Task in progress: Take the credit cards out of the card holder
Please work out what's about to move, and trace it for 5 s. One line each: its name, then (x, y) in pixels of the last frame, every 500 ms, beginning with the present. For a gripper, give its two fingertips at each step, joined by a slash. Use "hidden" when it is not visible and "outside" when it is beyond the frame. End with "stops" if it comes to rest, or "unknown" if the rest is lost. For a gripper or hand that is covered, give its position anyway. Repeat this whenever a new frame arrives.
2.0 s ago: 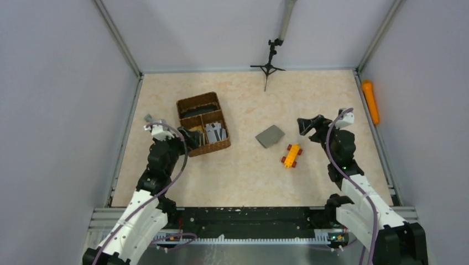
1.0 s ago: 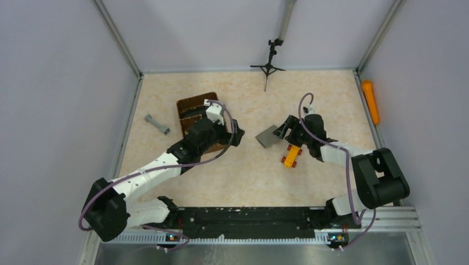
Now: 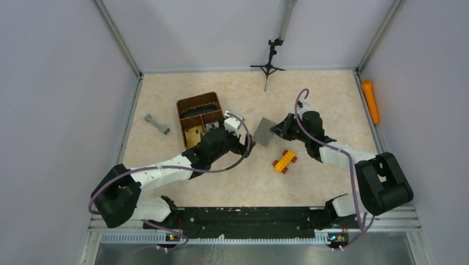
grey card holder: (265, 132) (258, 136) (251, 142) (248, 144) (248, 144) (246, 145) (242, 139) (248, 139) (261, 154) stops
robot's left gripper: (238, 131)/(255, 142) (227, 126)/(246, 131) (223, 139)/(236, 128) (234, 149)/(240, 132) (240, 142)/(241, 141) (238, 140)/(238, 140) (238, 134)/(238, 134) (241, 129)/(241, 129) (243, 129)/(244, 129) (237, 149)/(250, 148) (242, 158)/(253, 157)
robot's right gripper: (271, 129)/(271, 129) (269, 130)/(269, 130) (257, 141)/(257, 141) (255, 146)/(255, 145) (256, 147)/(256, 146) (254, 150)/(264, 135) (258, 130)/(276, 121) (262, 129)/(266, 143) (268, 129)/(271, 145) (273, 135)/(287, 140) (270, 144)/(278, 146)

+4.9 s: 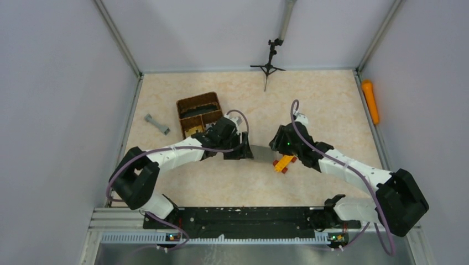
grey card holder: (261, 154) (261, 154) (260, 153) (250, 144) (253, 148) (256, 151) (260, 153) (265, 153) stops
robot's left gripper: (241, 158)/(253, 157) (247, 160)/(255, 159) (250, 157)/(250, 157) (248, 145)/(248, 145) (255, 150)/(255, 150) (262, 153)/(265, 153) (264, 152)/(273, 154) (275, 152)/(286, 155) (259, 142)/(268, 144) (251, 138)/(260, 141) (251, 141)/(260, 143)
robot's right gripper: (271, 144)/(278, 146) (269, 151)/(274, 152) (270, 151)/(271, 151) (263, 154)/(267, 154) (257, 153)/(261, 154) (260, 156)/(263, 156) (270, 149)/(274, 149) (290, 139)/(295, 140) (285, 146)/(290, 147) (263, 166)/(266, 165) (279, 169)/(281, 169)

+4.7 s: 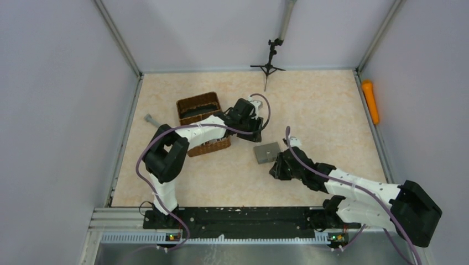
robot's left gripper: (252, 138)/(261, 140) (251, 143)/(260, 144) (252, 147)/(261, 148) (253, 150)/(260, 150) (256, 154)/(263, 153) (258, 155)/(261, 154) (260, 153)/(261, 152) stops
robot's right gripper: (270, 172)/(273, 172) (286, 163)/(289, 163) (279, 148)/(287, 149) (273, 141)/(285, 142) (270, 156)/(279, 157) (270, 154)/(272, 154) (266, 153)/(277, 155) (266, 149)/(277, 150) (272, 148)/(277, 148) (284, 148)/(290, 148) (283, 149)/(296, 152)

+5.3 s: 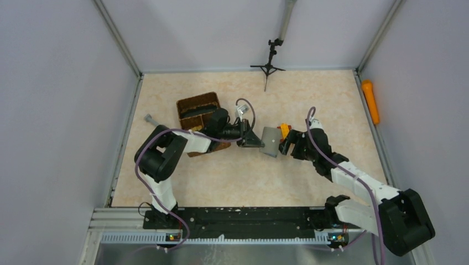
grey card holder: (270, 141) (273, 135) (276, 135) (277, 139) (278, 144) (273, 146) (275, 148) (273, 151) stops
robot's left gripper: (264, 145)/(264, 144) (266, 139)/(266, 139) (267, 140)/(267, 140) (266, 142)/(268, 141) (263, 145)/(273, 149) (262, 147)/(274, 150) (265, 146)/(266, 146) (263, 149)/(263, 149) (261, 148)/(261, 148) (256, 150)/(256, 150) (256, 152)/(256, 152)
robot's right gripper: (279, 146)/(293, 150) (281, 139)/(290, 142) (281, 138)/(285, 139) (284, 138)/(284, 138) (284, 145)/(284, 145) (277, 145)/(277, 145) (282, 144)/(282, 144) (276, 144)/(285, 147) (274, 148)/(287, 153) (287, 148)/(302, 156) (286, 152)/(299, 161)

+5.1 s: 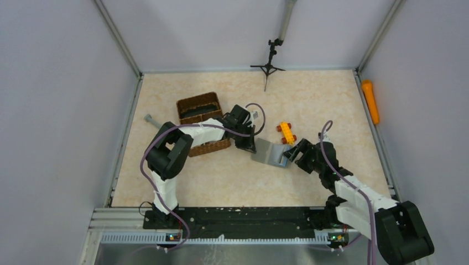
grey card holder: (271, 153) (271, 153) (272, 153) (273, 153) (274, 153) (274, 153) (274, 153) (277, 147) (279, 144) (281, 147) (278, 150)
gold credit card: hidden hidden (278, 154) (277, 153) (277, 153) (276, 153) (276, 153) (279, 148) (282, 145) (284, 148) (281, 150)
robot's left gripper: (256, 152)/(256, 152) (256, 152)/(256, 152) (257, 153)/(257, 153) (260, 154)/(263, 155) (260, 151)/(270, 152) (260, 154)/(267, 154) (262, 154)/(262, 154) (267, 148)/(267, 148) (264, 147)/(267, 147) (258, 137)/(262, 138) (272, 150)/(275, 152)
robot's right gripper: (284, 154)/(295, 161) (283, 158)/(287, 161) (281, 161)/(283, 163) (281, 159)/(281, 159) (281, 159)/(282, 159) (280, 159)/(280, 159) (278, 157)/(282, 160) (279, 150)/(283, 151) (285, 149)/(286, 149) (287, 151)/(288, 151) (281, 153)/(282, 153)

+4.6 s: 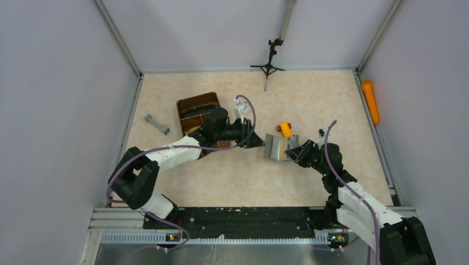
grey card holder: (281, 148) (276, 151) (274, 149) (272, 146) (271, 144) (274, 143) (276, 142) (276, 143) (275, 143) (280, 142) (286, 139)
gold credit card: (284, 149) (279, 151) (277, 149) (276, 146) (275, 144) (276, 143) (277, 143) (275, 143) (274, 143) (263, 138) (249, 130)
robot's left gripper: (263, 143)/(265, 144) (271, 150)/(276, 152) (268, 150)/(270, 150) (270, 149)/(271, 149) (270, 149)/(271, 149) (271, 146)/(271, 146) (270, 145)/(270, 145) (270, 145)/(271, 145) (270, 145)/(270, 145) (267, 142)/(267, 142) (257, 138)/(257, 138)
robot's right gripper: (286, 151)/(287, 152) (278, 155)/(279, 155) (279, 152)/(280, 152) (277, 150)/(278, 150) (276, 149)/(277, 149) (275, 147)/(276, 148) (280, 147)/(281, 147) (280, 148)/(280, 148) (279, 148)/(279, 148) (286, 147)/(287, 147) (291, 147)/(292, 147)

